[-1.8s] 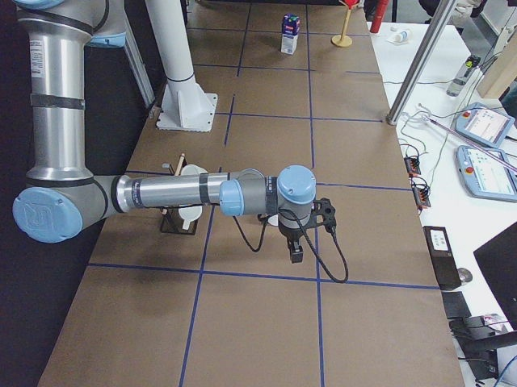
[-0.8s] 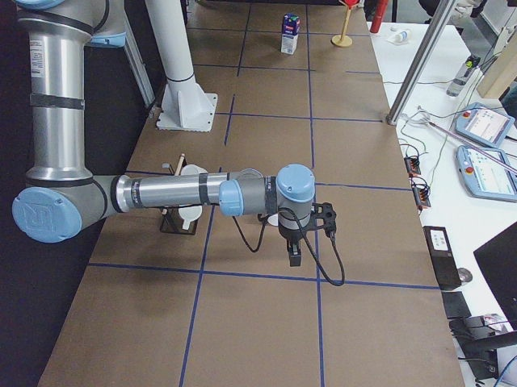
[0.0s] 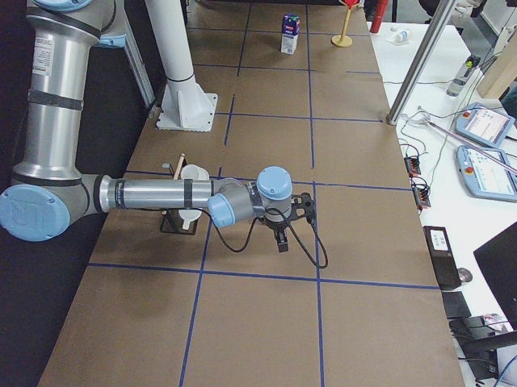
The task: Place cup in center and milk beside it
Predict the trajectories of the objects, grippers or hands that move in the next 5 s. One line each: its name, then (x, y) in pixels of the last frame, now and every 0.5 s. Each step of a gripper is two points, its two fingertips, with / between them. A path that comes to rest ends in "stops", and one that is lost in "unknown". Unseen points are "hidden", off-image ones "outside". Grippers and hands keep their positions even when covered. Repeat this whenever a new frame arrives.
white mug with dark handle: hidden hidden (278, 213) (278, 213) (281, 187) (285, 146) (291, 110) (294, 115) (295, 117) stops
robot's left gripper: outside outside outside outside outside outside outside outside outside (296, 3)/(292, 8) (293, 13)/(289, 19)
robot's right gripper: (276, 218)/(281, 242) (272, 201)/(272, 223) (273, 205)/(272, 225) (278, 211)/(277, 226) (279, 197)/(279, 198) (281, 129)/(281, 130) (290, 113)/(290, 114) (294, 116)/(294, 118) (296, 105)/(294, 117) (296, 115)/(294, 133) (293, 123)/(293, 141)

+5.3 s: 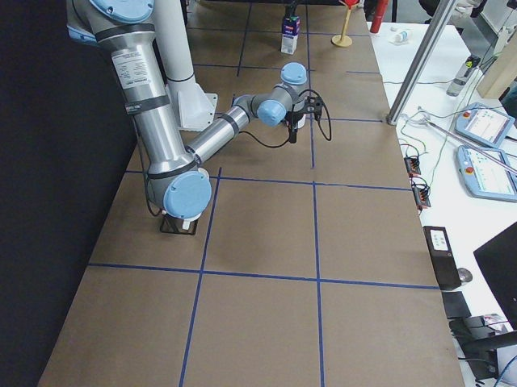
blue and white milk carton: (290, 34) (290, 34) (294, 40) (299, 58) (300, 79) (300, 87) (300, 95) stops
robot's left gripper: (292, 18)/(287, 25) (291, 21)/(287, 28) (296, 23)/(295, 26) (301, 47)/(301, 50) (305, 75)/(306, 80) (301, 81)/(302, 86) (301, 81)/(303, 86) (303, 65)/(306, 74) (303, 37)/(303, 44) (303, 9)/(299, 17) outside
robot's right gripper: (293, 124)/(293, 142) (292, 125)/(292, 143) (290, 126)/(290, 144) (280, 148)/(281, 168) (278, 161)/(280, 181) (278, 162)/(279, 182) (278, 163)/(279, 183) (279, 162)/(280, 182) (284, 164)/(286, 187) (293, 197)/(298, 223) (284, 232)/(293, 262)

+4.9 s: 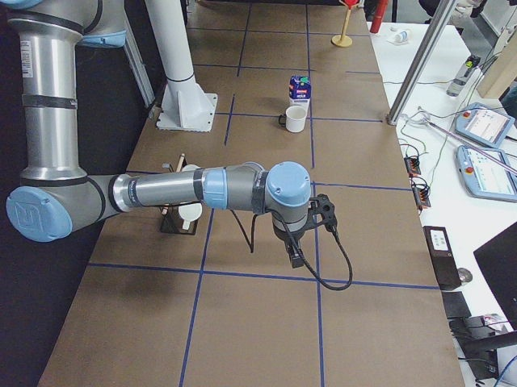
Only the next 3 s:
robot's right gripper: (286, 229)/(295, 258) (278, 234)/(285, 264) (278, 227)/(284, 257) (281, 221)/(287, 250) stops

